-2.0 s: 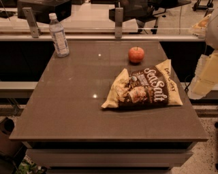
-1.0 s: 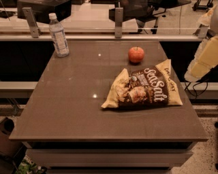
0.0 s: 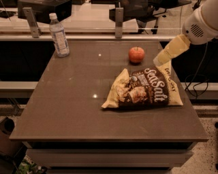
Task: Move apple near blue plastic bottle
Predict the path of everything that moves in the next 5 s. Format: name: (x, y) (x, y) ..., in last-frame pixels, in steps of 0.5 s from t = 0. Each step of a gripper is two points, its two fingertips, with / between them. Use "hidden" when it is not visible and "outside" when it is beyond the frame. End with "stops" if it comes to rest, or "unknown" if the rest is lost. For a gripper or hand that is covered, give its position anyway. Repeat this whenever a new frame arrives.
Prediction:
robot gripper: (156, 63)/(185, 28) (149, 59)/(177, 30) (146, 57)/(173, 31) (139, 56)/(164, 33) (132, 57)/(157, 35) (126, 58)/(150, 38) (121, 60)/(144, 41) (122, 60)/(141, 44) (124, 59)/(136, 48) (125, 58)/(133, 50) (125, 58)/(132, 50)

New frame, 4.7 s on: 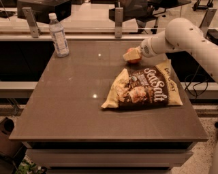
red apple: (134, 56) (133, 55) (133, 55) (133, 55) (133, 55) (133, 55) (133, 55) (133, 55) (133, 55) (135, 53) (138, 49)
robot gripper: (125, 58)/(133, 50) (125, 58)/(132, 50) (125, 57)/(132, 50) (125, 57)/(132, 50) (125, 57)/(132, 50) (125, 57)/(132, 50) (125, 57)/(132, 50) (125, 57)/(132, 50) (125, 57)/(132, 50) (126, 55)/(134, 48) (128, 52)/(136, 45)

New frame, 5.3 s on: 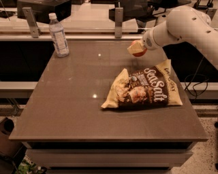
red apple: (139, 49) (131, 47) (122, 47) (109, 49) (95, 51) (85, 52) (74, 53) (71, 54) (70, 56) (69, 57) (68, 58)
robot gripper: (129, 51)/(137, 44) (122, 50)/(130, 42) (113, 50)/(120, 42) (100, 53)/(107, 45) (87, 55)/(93, 47) (76, 57)/(82, 48) (66, 58)/(71, 49) (63, 60)/(68, 50) (62, 62)/(67, 52) (62, 63)/(66, 53) (60, 64)/(65, 54)

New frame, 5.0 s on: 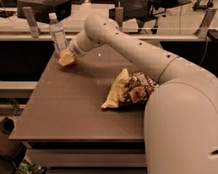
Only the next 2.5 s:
robot gripper: (60, 64)/(65, 54) (60, 64)/(64, 54) (57, 72)/(64, 49) (60, 70)/(67, 47) (64, 66)/(73, 39) (74, 56)/(88, 29)

